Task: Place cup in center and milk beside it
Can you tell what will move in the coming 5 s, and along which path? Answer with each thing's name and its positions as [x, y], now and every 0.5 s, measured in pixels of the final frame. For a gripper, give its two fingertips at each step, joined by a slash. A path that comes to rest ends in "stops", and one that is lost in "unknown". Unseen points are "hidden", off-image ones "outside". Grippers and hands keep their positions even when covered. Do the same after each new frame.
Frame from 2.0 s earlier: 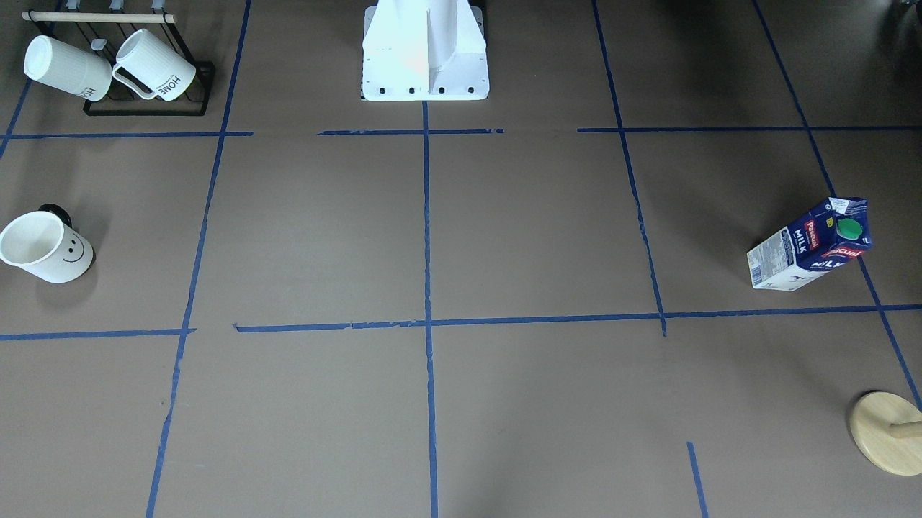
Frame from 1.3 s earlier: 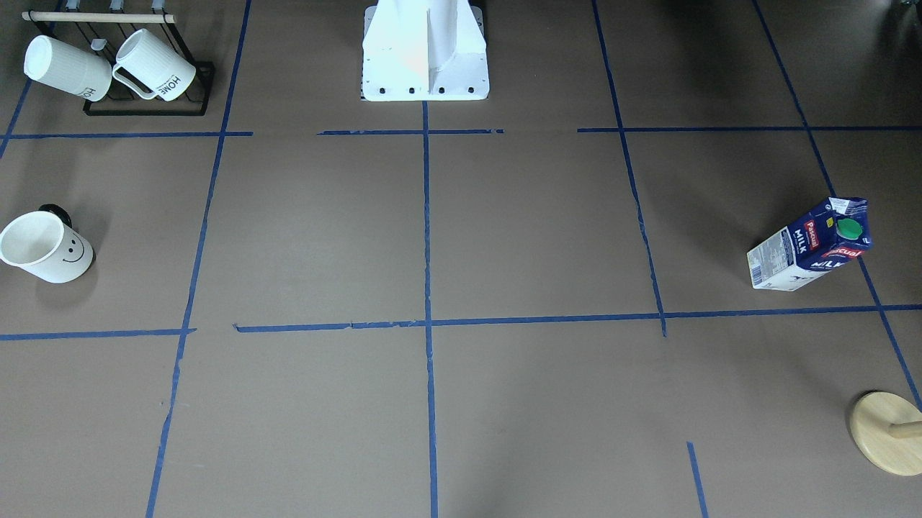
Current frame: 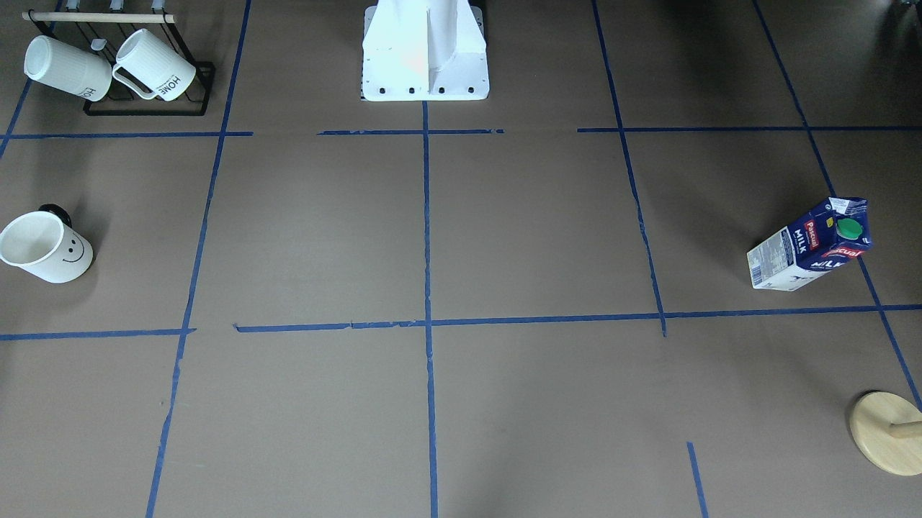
white mug with black handle: [48, 245] [48, 245] [48, 245] [66, 244] [161, 241] [264, 247] [367, 253] [412, 257] stops
robot's left gripper: outside outside outside outside outside outside outside outside outside/[902, 121] [897, 181]/[839, 178] [874, 227]/[818, 226]
robot's right gripper: outside [17, 241]/outside [35, 252]/outside [44, 254]/[19, 260] [151, 245]/[148, 246] [318, 232]/[314, 233] [376, 247]/[372, 247] [389, 247]/[381, 246] [370, 225]/[321, 222] [228, 201]/[174, 201] [143, 180]/[87, 185]

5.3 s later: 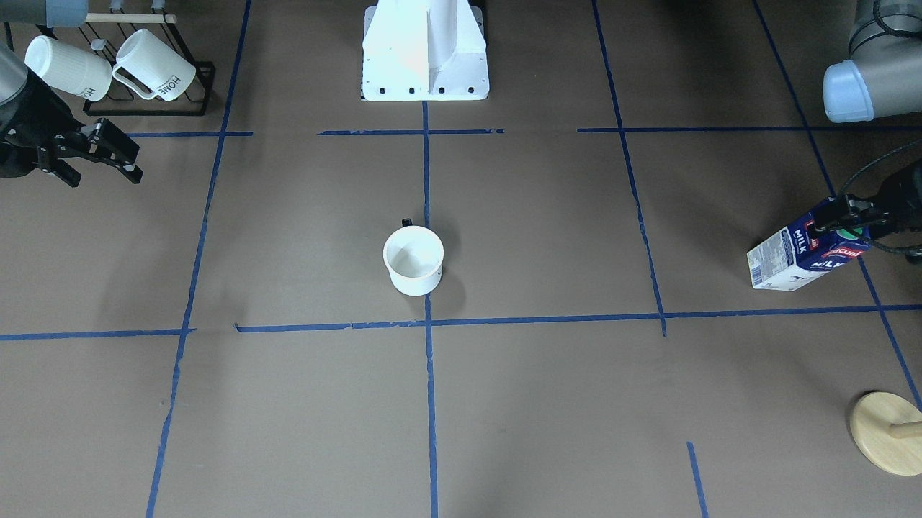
blue and white milk carton: [810, 246] [776, 239] [742, 232] [684, 232] [601, 239] [517, 246] [467, 250] stops
robot's left gripper: [865, 234]/[810, 233] [850, 236]/[798, 234] [824, 226]/[797, 226] [647, 193]/[621, 194] [499, 214]/[473, 216] [482, 246]/[457, 248] [486, 246]/[447, 250] [527, 221]/[467, 222] [688, 191]/[628, 184] [882, 200]/[818, 187] outside
robot's right gripper: [140, 179]/[84, 184] [139, 181]/[84, 184] [136, 176]/[80, 179] [99, 167]/[42, 170] [75, 164]/[16, 169] [76, 165]/[17, 169] [76, 168]/[18, 172] [68, 169]/[8, 175] [12, 171]/outside outside outside

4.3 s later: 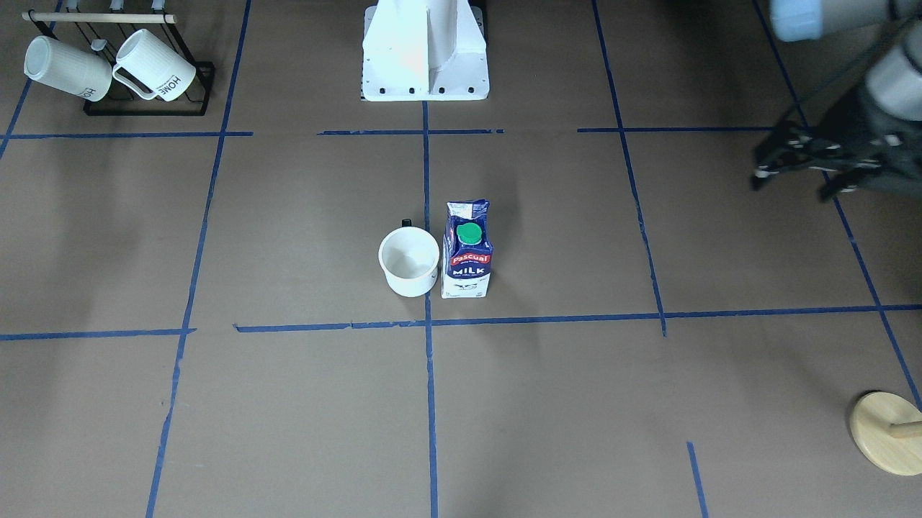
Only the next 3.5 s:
robot's left gripper: [816, 197]/[754, 187] outside outside outside outside stops

